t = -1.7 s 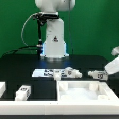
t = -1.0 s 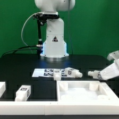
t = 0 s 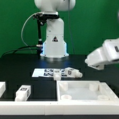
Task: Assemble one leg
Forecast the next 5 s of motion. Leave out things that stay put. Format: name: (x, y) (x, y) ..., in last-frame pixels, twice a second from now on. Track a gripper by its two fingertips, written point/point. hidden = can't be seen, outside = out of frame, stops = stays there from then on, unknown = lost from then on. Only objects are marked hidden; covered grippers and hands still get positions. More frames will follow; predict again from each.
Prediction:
white table leg with tags: (95, 64) (94, 58) (93, 53) (87, 54) (80, 57) (84, 61) (89, 62) (94, 69) (100, 76) (104, 80) (105, 84)
gripper: (96, 65)/(101, 65) (95, 62)/(101, 62) (92, 52)/(99, 51) (90, 52)/(97, 52) (78, 50)/(87, 50) (80, 55)/(89, 55) (86, 55)/(95, 55) (92, 66)/(102, 65) (96, 67)/(105, 66) (99, 73)/(108, 72) (101, 77)/(110, 76)

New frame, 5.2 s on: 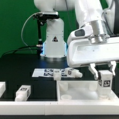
white table leg with tags: (105, 85) (104, 87) (104, 87) (104, 87) (104, 87) (104, 87) (104, 87) (105, 87) stops
gripper: (100, 79)/(109, 78) (100, 81)/(109, 80) (96, 78)/(117, 74) (94, 80)/(116, 75) (92, 81)/(115, 78) (93, 82)/(114, 80) (98, 82)/(110, 81) (101, 82)/(109, 83) (104, 82)/(110, 84) (97, 81)/(117, 83) (93, 83)/(115, 83)

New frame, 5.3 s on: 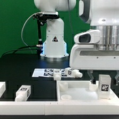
gripper: (97, 84)/(112, 84) (100, 83)/(109, 85) (102, 82)/(106, 85) (95, 80)/(114, 84) (93, 81)/(116, 83) (98, 83)/(112, 83) (100, 82)/(110, 84) (100, 81)/(106, 84) (98, 81)/(109, 85) (96, 82)/(117, 85) (97, 84)/(118, 83)

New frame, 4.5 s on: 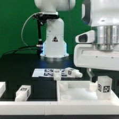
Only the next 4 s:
gripper: (96, 82)/(117, 85) (97, 84)/(118, 83) (99, 84)/(113, 85) (101, 84)/(111, 85) (103, 84)/(109, 87) (101, 82)/(111, 87) (95, 83)/(116, 86) (96, 84)/(118, 84) (99, 84)/(109, 85)

